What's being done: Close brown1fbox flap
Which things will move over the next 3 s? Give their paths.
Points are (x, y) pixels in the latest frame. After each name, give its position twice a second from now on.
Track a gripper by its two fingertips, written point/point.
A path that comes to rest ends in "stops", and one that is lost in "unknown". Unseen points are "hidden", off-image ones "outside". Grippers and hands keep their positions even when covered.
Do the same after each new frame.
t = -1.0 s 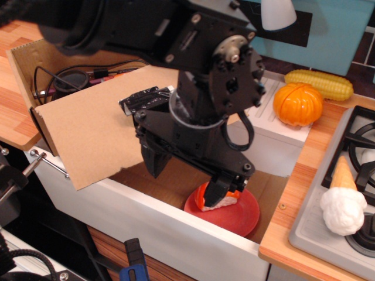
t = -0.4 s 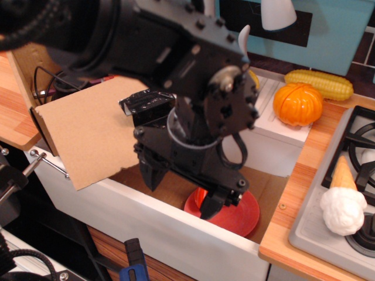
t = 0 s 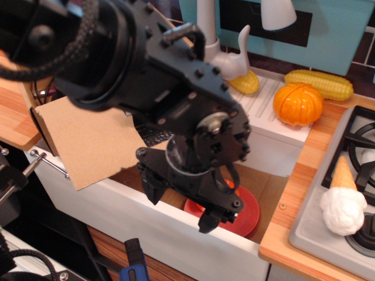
brown cardboard box flap: (138, 114) (138, 111) (139, 101) (130, 76) (116, 49) (101, 37) (98, 43)
black robot gripper: (155, 204)/(203, 232) (148, 196)/(192, 225) (146, 176)/(185, 211) (119, 125)/(155, 168) (82, 66)/(114, 116) (22, 28)/(52, 78) (0, 20)/(11, 67)

